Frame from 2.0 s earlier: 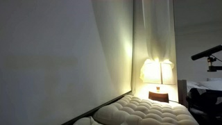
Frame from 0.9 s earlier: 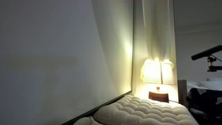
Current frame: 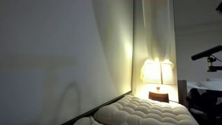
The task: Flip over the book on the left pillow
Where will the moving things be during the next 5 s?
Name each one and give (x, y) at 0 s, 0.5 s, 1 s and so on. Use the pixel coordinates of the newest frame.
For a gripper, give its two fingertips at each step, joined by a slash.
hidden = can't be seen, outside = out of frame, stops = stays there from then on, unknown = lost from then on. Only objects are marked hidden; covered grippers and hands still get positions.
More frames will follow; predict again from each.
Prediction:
black two-finger gripper: outside outside outside outside outside (178, 56)/(221, 80) (161, 106)/(209, 124) (132, 124)/(172, 124) (110, 124)/(145, 124) (95, 124)/(125, 124) (87, 124)/(114, 124)

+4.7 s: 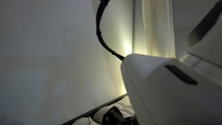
white paperback book: hidden hidden hidden hidden hidden hidden (82, 106) (84, 108) (86, 109) (89, 112) (87, 119)
black two-finger gripper: (93, 124)/(120, 124) (82, 124)/(108, 124) (88, 124)/(104, 124) (95, 124)/(100, 124) (102, 123)/(98, 123) (104, 108)/(101, 112) (107, 95)/(103, 102) (106, 99)/(102, 105) (104, 104)/(100, 107) (105, 108)/(100, 110) (103, 113)/(98, 115)

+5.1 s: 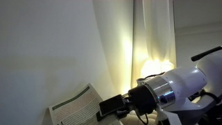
white paperback book: (86, 120) (91, 111) (100, 107) (109, 103) (114, 101) (118, 101) (136, 96) (144, 100) (131, 104) (127, 112) (132, 124)
black two-finger gripper: (102, 115)/(97, 117) (106, 104)/(101, 107) (113, 102)/(110, 103) (121, 99)/(118, 101) (124, 98)/(122, 100) (127, 97)/(126, 99) (147, 90)/(149, 90) (157, 95)/(161, 94) (140, 100)/(142, 100) (135, 106)/(135, 107) (141, 124)/(143, 124)

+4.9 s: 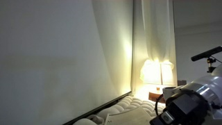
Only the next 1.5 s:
white paperback book: (131, 124) (134, 124) (137, 124) (137, 124)
cream tufted pillow: (145, 115) (151, 116) (156, 117) (156, 117)
black two-finger gripper: (141, 124)/(142, 124) (141, 124)/(152, 124) (142, 122)/(160, 121) (154, 100)/(165, 91)

